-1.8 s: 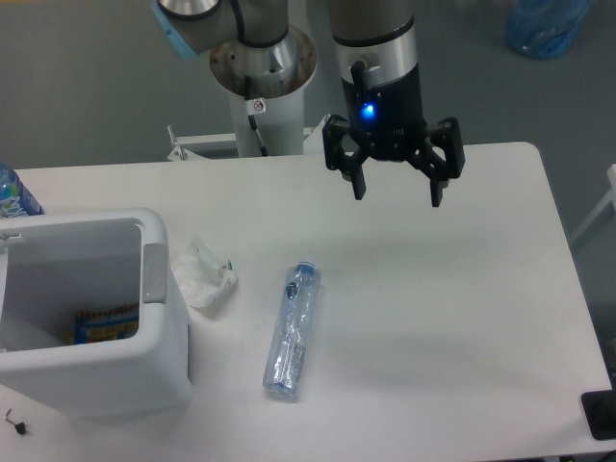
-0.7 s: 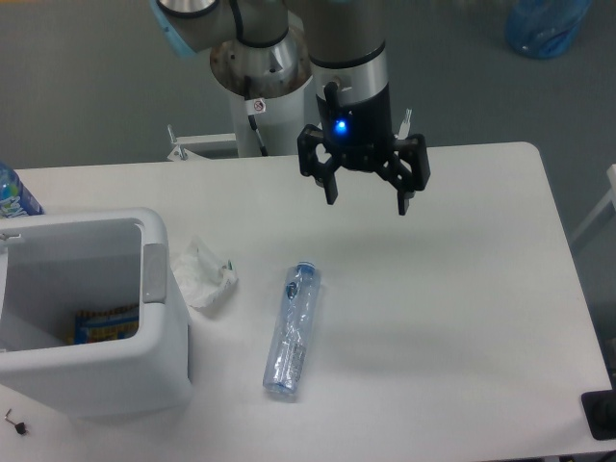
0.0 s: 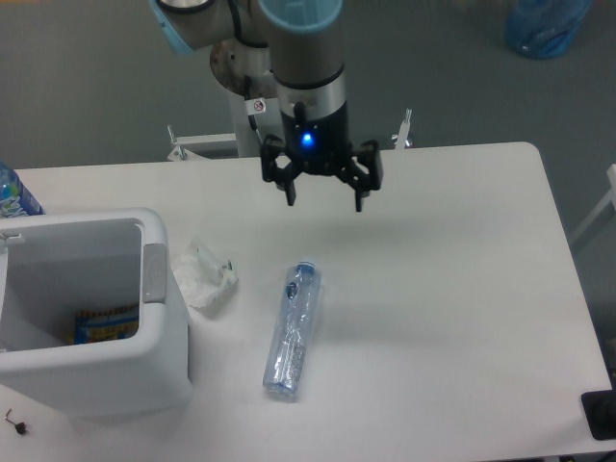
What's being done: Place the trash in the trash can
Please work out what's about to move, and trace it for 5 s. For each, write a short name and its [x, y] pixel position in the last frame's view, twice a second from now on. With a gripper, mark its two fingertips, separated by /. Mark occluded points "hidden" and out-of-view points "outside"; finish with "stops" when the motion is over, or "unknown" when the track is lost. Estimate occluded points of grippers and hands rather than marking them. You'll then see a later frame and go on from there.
crumpled white wrapper: [204, 276] [204, 276] [204, 276] [204, 276] [204, 276] [204, 276] [202, 276] [199, 274] [207, 271] [227, 268] [256, 266]
gripper: [359, 207]/[297, 203] [311, 220]/[253, 212] [279, 250]/[225, 239] [259, 266]/[208, 255] [251, 293]/[202, 278] [242, 293]/[206, 282] [234, 293]/[213, 287] [224, 290]/[223, 289] [239, 285]/[237, 284] [265, 267]/[263, 267] [312, 271]/[311, 270]

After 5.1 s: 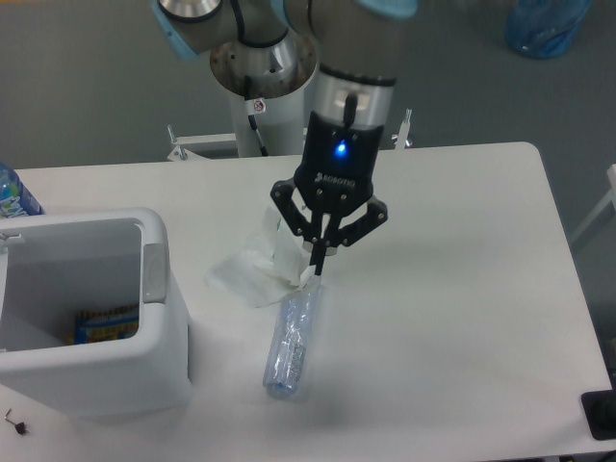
crumpled white wrapper: [263, 266] [214, 264] [132, 262] [108, 258] [70, 249] [64, 263] [81, 297] [99, 327] stops
gripper: [317, 268]/[315, 267] [295, 270]/[293, 269] [182, 268]/[178, 267] [126, 257]/[122, 255] [116, 240]/[111, 238] [115, 271]/[110, 269] [154, 285]/[81, 258] [192, 285]/[113, 260] [334, 299]/[264, 293] [375, 333]/[314, 333] [355, 356]/[296, 352]

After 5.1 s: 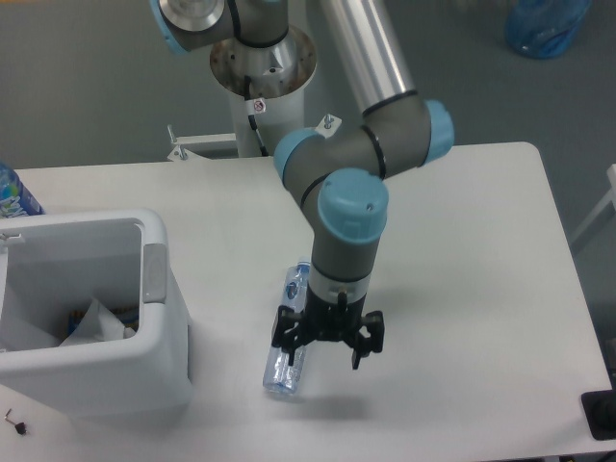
clear plastic bottle: [292, 330] [292, 330] [292, 330] [292, 330] [292, 330] [293, 330] [293, 330] [298, 326] [327, 322] [336, 317] [264, 278]
gripper: [352, 362]/[293, 358] [337, 376]/[280, 372] [316, 373]/[262, 366] [314, 377]/[262, 370] [313, 379]/[261, 372] [305, 378]/[267, 373] [304, 378]/[269, 373] [304, 375]/[271, 371] [345, 374]/[307, 372] [372, 366]/[325, 362] [331, 319]/[276, 313]

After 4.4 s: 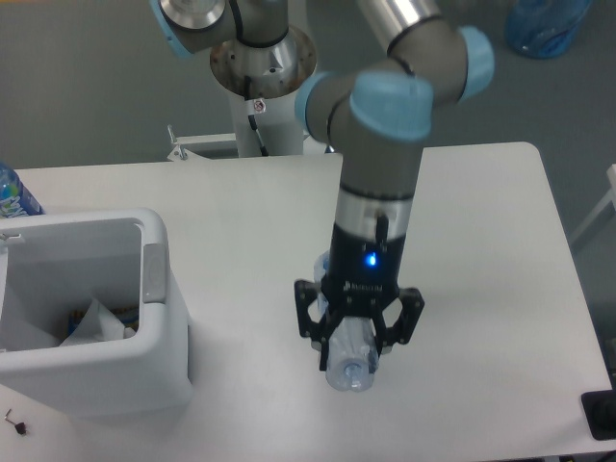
clear plastic bottle: [345, 321] [272, 282] [200, 243] [148, 223] [109, 226] [72, 229] [58, 235] [48, 242] [44, 258] [51, 285] [102, 301]
gripper: [373, 369]/[327, 366] [334, 324]/[280, 318] [213, 274]/[154, 262] [158, 253]/[98, 238] [95, 265]/[36, 245] [53, 261]/outside [33, 262]/outside [24, 276]/outside [15, 297]/outside [25, 323]/outside [49, 346]/outside

